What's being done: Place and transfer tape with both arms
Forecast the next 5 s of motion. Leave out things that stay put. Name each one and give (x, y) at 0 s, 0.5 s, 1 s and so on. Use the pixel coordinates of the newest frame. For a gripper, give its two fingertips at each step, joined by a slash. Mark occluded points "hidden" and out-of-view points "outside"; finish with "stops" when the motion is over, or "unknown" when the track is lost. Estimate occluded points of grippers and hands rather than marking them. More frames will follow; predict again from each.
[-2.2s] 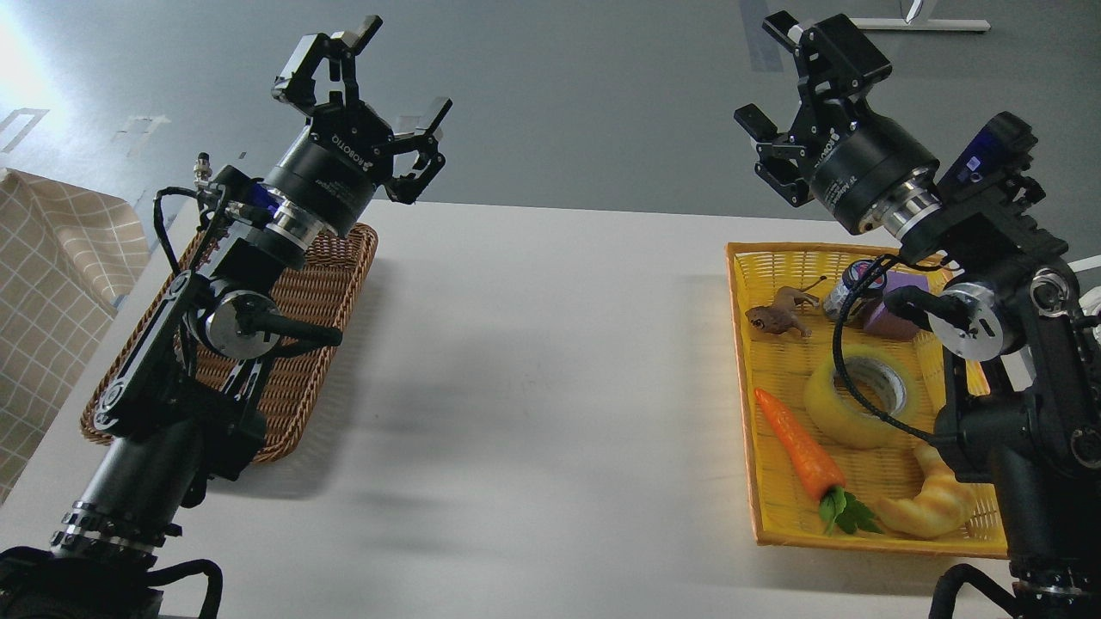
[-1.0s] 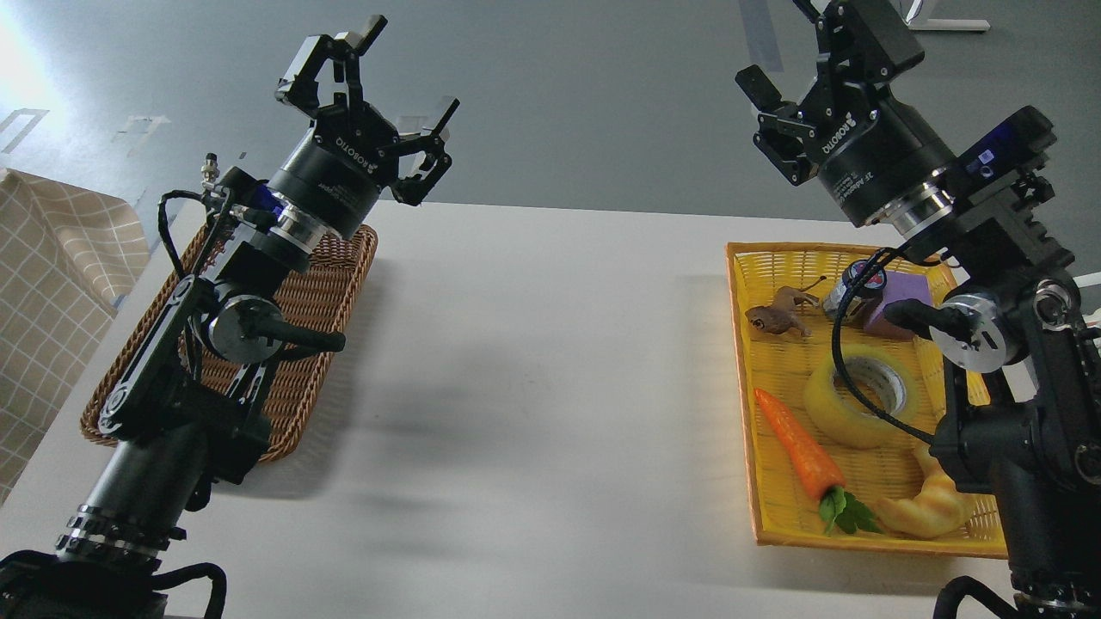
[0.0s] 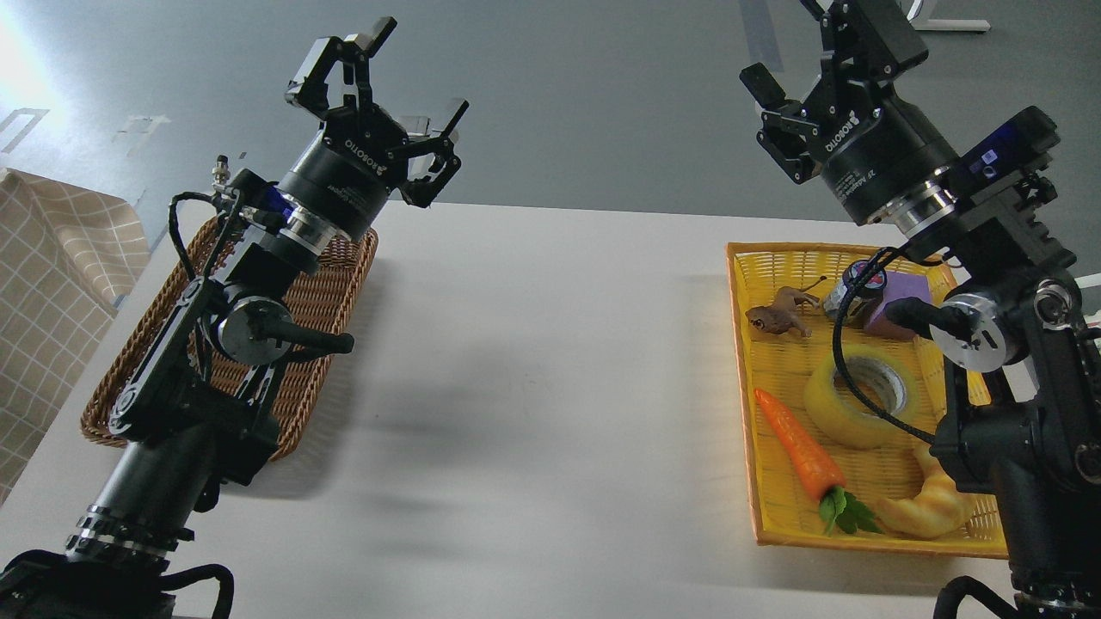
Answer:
robot's left gripper: (388, 22)/(456, 96) (387, 22)/(455, 96) (386, 20)/(454, 94) (386, 20)/(454, 94) (386, 17)/(455, 92) (386, 21)/(455, 95) (385, 27)/(452, 101) (386, 40)/(451, 113) (386, 47)/(451, 118) stops
robot's right gripper: outside/(751, 62) outside/(752, 62) outside/(761, 70) outside/(746, 58) outside/(775, 46) outside/(831, 19) (786, 99)/(847, 122) (895, 197)/(972, 218) (933, 242)/(1002, 262) (916, 292)/(987, 298) (889, 343)/(952, 353)

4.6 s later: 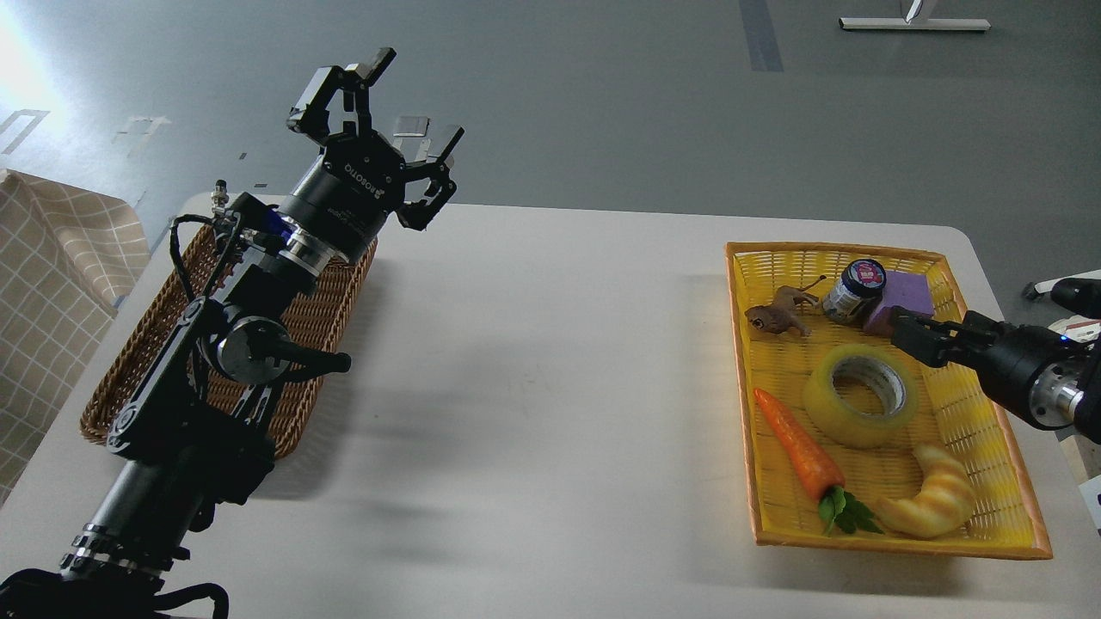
yellow tape roll: (862, 395) (862, 395) (862, 395) (862, 395) (862, 395) (862, 395) (861, 397) (859, 398) (860, 383) (880, 297) (868, 177)
robot's right gripper: (895, 310)/(963, 315) (892, 350)/(954, 360) (869, 375)/(926, 381) (868, 379)/(918, 383) (873, 383)/(913, 387) (874, 385)/(913, 389) (886, 388)/(909, 391) (886, 388)/(906, 391) (890, 380)/(893, 381) (916, 300)/(919, 301) (942, 150)/(944, 150)

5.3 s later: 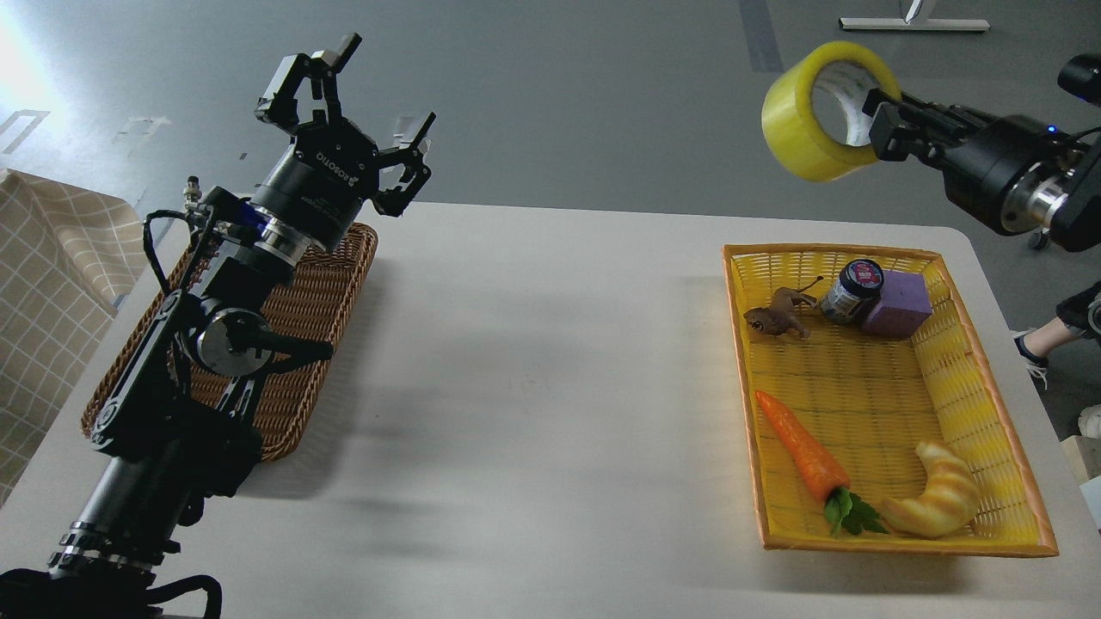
yellow tape roll: (831, 112) (722, 142) (625, 209) (547, 268) (535, 306) (534, 330) (536, 341) (538, 348) (541, 353) (552, 365) (552, 365)
robot's left gripper: (351, 38)/(421, 107) (347, 35)/(417, 105) (345, 35)/(414, 105) (341, 36)/(410, 107) (326, 34)/(395, 105) (325, 36)/(395, 107) (313, 31)/(385, 101) (291, 23)/(364, 95) (275, 25)/(350, 96) (256, 35)/(332, 104) (255, 39)/(331, 107)
robot's right gripper: (871, 98)/(872, 98) (690, 127)/(692, 127) (622, 201)/(623, 201) (577, 252)/(579, 252) (567, 289)/(569, 289) (565, 314)/(566, 313) (563, 322)/(566, 322) (565, 322)/(573, 320) (561, 344)/(577, 339) (556, 346)/(605, 331) (559, 234)/(623, 228)

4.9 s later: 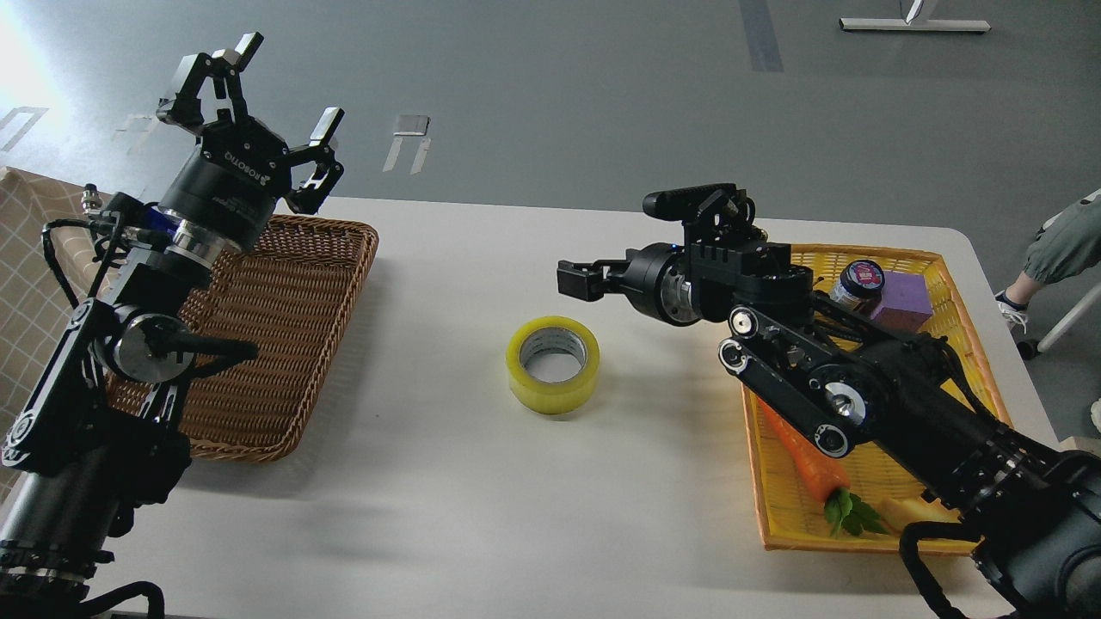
robot's left gripper: (253, 37)/(330, 105) (286, 50)/(354, 120) (280, 35)/(351, 106) (332, 25)/(391, 96) (428, 32)/(424, 86) (568, 192)/(506, 179) (533, 271)/(469, 254) (555, 302)/(491, 284) (550, 330)/(489, 313) (543, 336)/(495, 323) (529, 351)/(517, 350)
robot's right gripper: (560, 279)/(622, 268) (582, 121)/(637, 151) outside outside outside outside outside outside outside outside outside

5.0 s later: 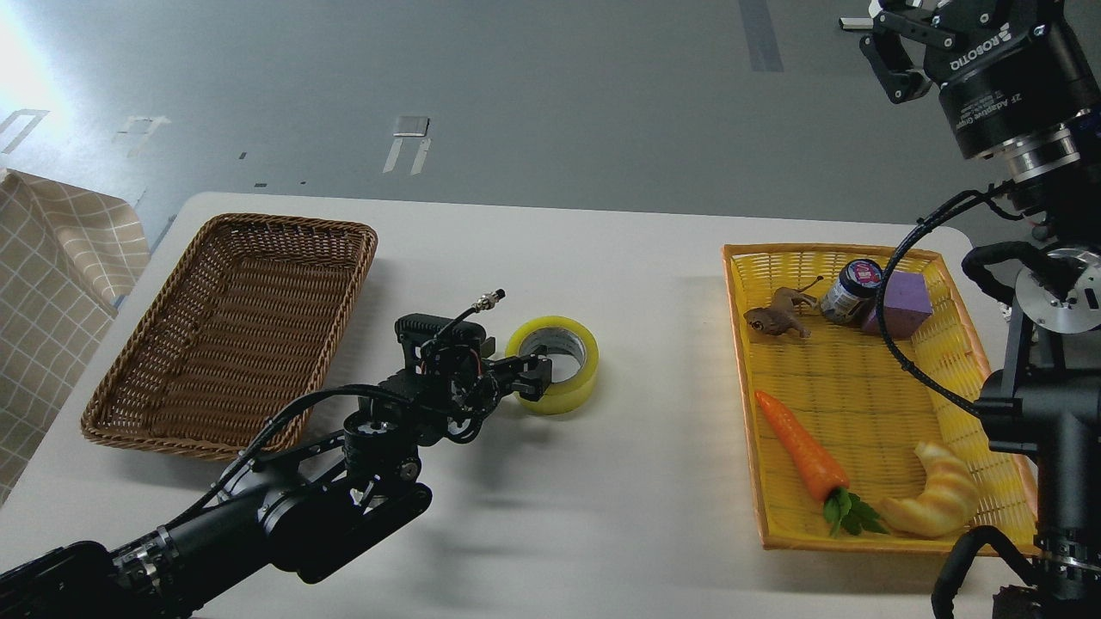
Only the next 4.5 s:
yellow tape roll: (552, 365) (546, 368) (557, 325) (498, 219) (366, 190) (274, 255) (231, 297) (234, 311) (236, 326) (236, 328)
robot's left gripper: (529, 350)/(516, 348) (523, 351)/(523, 351) (528, 312)/(528, 312) (470, 206)/(470, 206) (331, 161)/(331, 161) (238, 241)/(238, 241) (202, 285)/(198, 284) (215, 300)/(188, 295) (234, 303)/(182, 292) (266, 176)/(217, 201)
robot's right gripper: outside outside outside outside outside outside outside/(872, 10) outside/(872, 23) outside/(871, 31) outside/(871, 33)

